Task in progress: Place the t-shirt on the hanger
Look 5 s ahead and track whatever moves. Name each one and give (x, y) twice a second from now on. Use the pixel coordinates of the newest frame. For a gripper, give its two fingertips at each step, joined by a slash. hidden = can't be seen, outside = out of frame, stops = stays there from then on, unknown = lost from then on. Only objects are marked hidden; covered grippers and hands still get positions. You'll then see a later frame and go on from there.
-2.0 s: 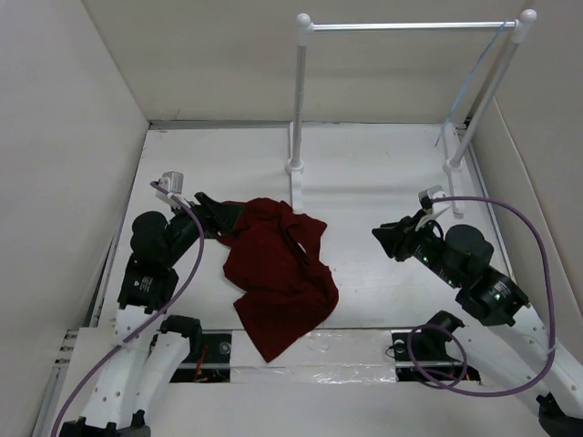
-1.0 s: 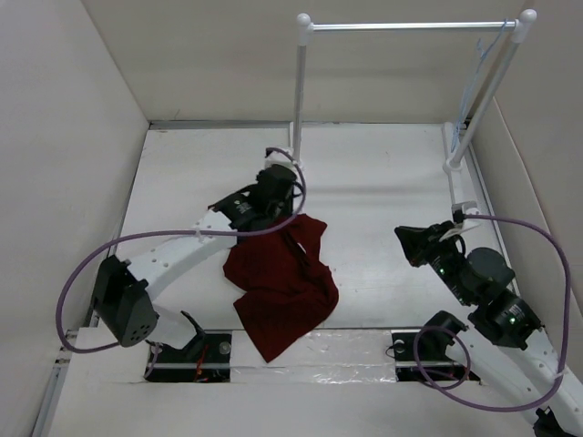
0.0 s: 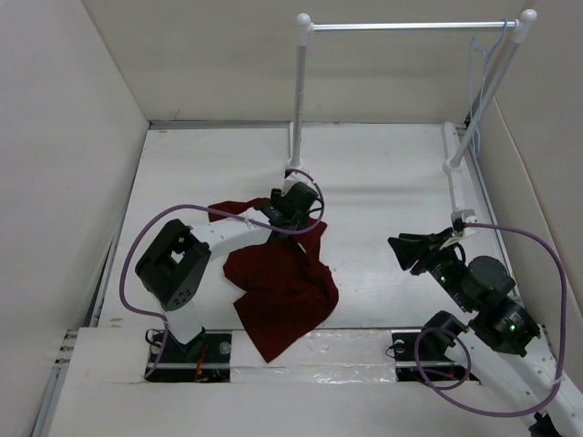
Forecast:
dark red t-shirt: (279, 273) (279, 273) (279, 273) (278, 272) (278, 271) (279, 271) (280, 272) (282, 268) (287, 257) (291, 262) (292, 264)
robot's left gripper: (282, 216)/(296, 218) (287, 217)/(297, 219) (279, 226)/(289, 228) (285, 224)/(286, 224) (293, 212)/(293, 212) (292, 223)/(292, 223) (287, 222)/(287, 222) (276, 219)/(276, 219) (290, 208)/(290, 208) (303, 228)/(303, 228) (311, 227)/(311, 227)
robot's right gripper: (388, 235)/(397, 232) (385, 236)/(394, 232) (380, 235)/(389, 232) (380, 235)/(387, 232) (374, 233)/(374, 233) (321, 236)/(334, 226) (287, 244)/(298, 231) (300, 205)/(300, 205) (321, 196)/(321, 196) (332, 214)/(348, 208) (400, 150)/(400, 150)

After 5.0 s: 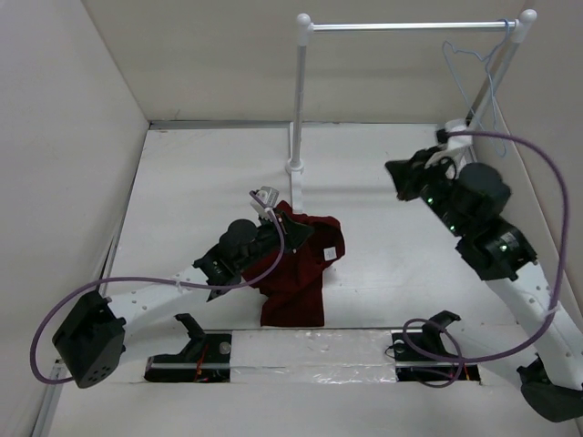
dark red t-shirt: (292, 264) (292, 264) (292, 264) (292, 264) (292, 264) (292, 264) (292, 264) (291, 264) (291, 262) (290, 249) (289, 242)
light blue wire hanger: (479, 87) (477, 86) (478, 86) (475, 85) (480, 84) (479, 82) (475, 81) (472, 75) (396, 144) (390, 212) (380, 231)
robot's left gripper: (311, 227)/(311, 227) (312, 226)/(312, 226) (315, 228)/(315, 228) (316, 229)/(316, 229) (316, 229)/(316, 229) (315, 228)/(315, 228) (315, 227)/(315, 227) (312, 226)/(312, 226) (304, 219)/(304, 219) (303, 187)/(303, 187) (303, 169)/(303, 169)
robot's right gripper: (389, 160)/(389, 160) (483, 90)/(508, 98) (480, 100)/(503, 106) (473, 97)/(491, 100) (473, 97)/(483, 98) (474, 98)/(482, 99) (473, 96)/(473, 96) (469, 97)/(469, 97) (407, 168)/(407, 168) (405, 243)/(405, 243) (396, 262)/(396, 262)

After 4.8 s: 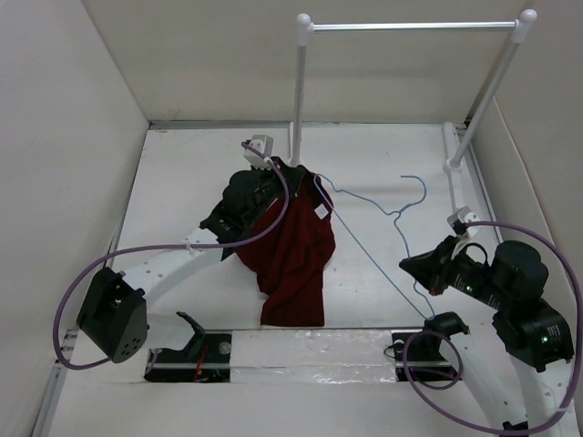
dark red t-shirt: (289, 242) (289, 243) (290, 241) (288, 239) (284, 235) (283, 239) (282, 241) (282, 242) (281, 231) (275, 211) (278, 200)
light blue wire hanger: (383, 232) (374, 229) (366, 226) (341, 214) (311, 200) (303, 218) (312, 231) (319, 237) (309, 206) (294, 179) (297, 168)
robot's left gripper: (302, 169)/(302, 169) (309, 173)/(309, 173) (308, 166)/(308, 166) (310, 171)/(310, 171) (300, 170)/(300, 170) (296, 159)/(296, 159) (277, 161)/(277, 161) (287, 165)/(287, 165) (301, 180)/(301, 180) (305, 190)/(305, 190) (279, 180)/(293, 192)
robot's right gripper: (400, 259)/(400, 259) (391, 254)/(391, 254) (382, 252)/(382, 252) (370, 232)/(370, 232) (313, 225)/(313, 225) (309, 244)/(309, 243) (339, 252)/(339, 252) (343, 268)/(343, 268) (323, 230)/(323, 230) (300, 216)/(300, 216) (303, 199)/(303, 199)

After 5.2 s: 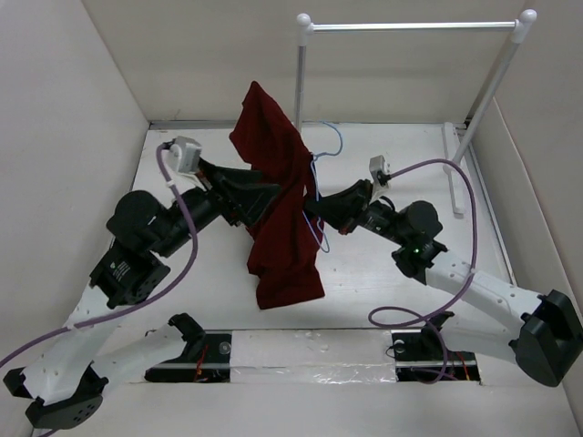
dark red t-shirt: (281, 198) (288, 193) (287, 201) (286, 208) (286, 204) (280, 206) (280, 209) (280, 210) (278, 209) (277, 210) (280, 224)
light blue wire hanger: (301, 166) (314, 167) (308, 175) (302, 183) (299, 178) (284, 181) (280, 185) (278, 188) (276, 184) (275, 177) (279, 193)
robot's left gripper: (263, 173)/(279, 183) (263, 150)/(279, 150) (298, 162)/(311, 167) (304, 157)/(316, 159) (307, 154)/(308, 154) (293, 165)/(293, 165) (284, 170)/(284, 170) (284, 173)/(285, 173) (281, 165)/(282, 165) (280, 145)/(281, 145) (281, 163)/(282, 163)
robot's right gripper: (307, 201)/(307, 200) (322, 204)/(322, 204) (320, 211)/(320, 211) (310, 217)/(310, 217) (302, 216)/(302, 216) (304, 226)/(312, 208) (321, 240)/(326, 232) (309, 240)/(320, 226) (305, 256)/(305, 256) (297, 274)/(297, 274) (308, 269)/(308, 269)

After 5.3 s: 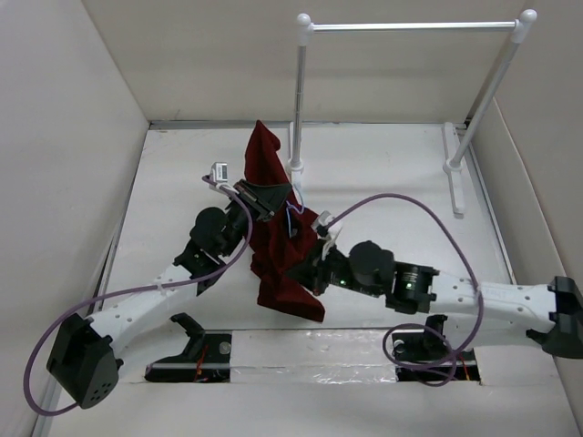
dark red t-shirt: (282, 232) (285, 243) (286, 251) (286, 251) (285, 249) (283, 248) (283, 249) (283, 247) (284, 250) stops
light blue wire hanger: (281, 202) (280, 223) (279, 237) (280, 236) (285, 234) (289, 235) (289, 237) (293, 234) (300, 237) (311, 234) (311, 236)
robot's left gripper: (287, 183)/(287, 183) (284, 216)/(284, 216) (285, 224)/(285, 224) (285, 224)/(285, 224) (268, 208)/(281, 205) (237, 177)/(247, 172) (252, 182)/(267, 181) (270, 178)/(270, 178) (267, 171)/(267, 171) (256, 181)/(271, 182) (262, 185)/(277, 189)
robot's right gripper: (285, 270)/(285, 270) (286, 292)/(298, 279) (284, 276)/(292, 270) (279, 265)/(280, 264) (285, 264)/(285, 264) (288, 268)/(288, 268) (286, 271)/(286, 271) (290, 268)/(290, 268) (298, 272)/(298, 272) (312, 272)/(312, 272) (312, 273)/(312, 273)

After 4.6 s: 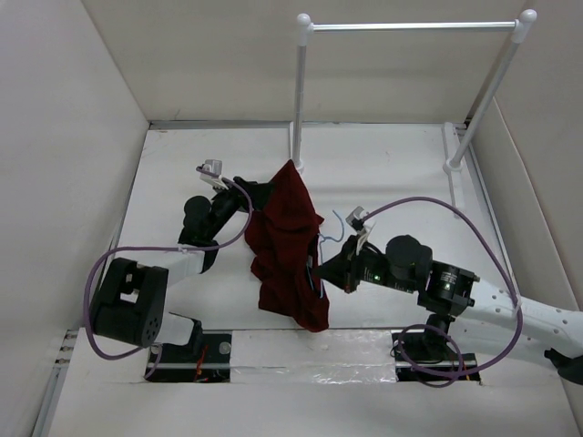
dark red t-shirt: (287, 248) (288, 251) (288, 252) (290, 251) (291, 252) (302, 255) (331, 230) (333, 240) (359, 216) (389, 191) (417, 163)
light blue wire hanger: (313, 233) (310, 236) (308, 238) (313, 235) (316, 234) (322, 226) (337, 184) (353, 187) (394, 148) (429, 114) (459, 82)
robot's left gripper: (257, 182)/(272, 183) (262, 181)/(278, 186) (272, 179)/(273, 179) (265, 170)/(265, 170) (257, 180)/(257, 180) (243, 167)/(243, 167) (230, 111)/(230, 111) (243, 140)/(245, 139) (250, 183)/(250, 183) (283, 227)/(283, 227) (278, 226)/(278, 226)
robot's right gripper: (313, 270)/(313, 270) (311, 274)/(311, 274) (310, 277)/(310, 277) (314, 276)/(314, 276) (323, 267)/(323, 267) (328, 277)/(328, 277) (350, 218)/(350, 218) (374, 215)/(374, 215) (402, 167)/(402, 167) (440, 111)/(440, 111) (470, 83)/(470, 83)

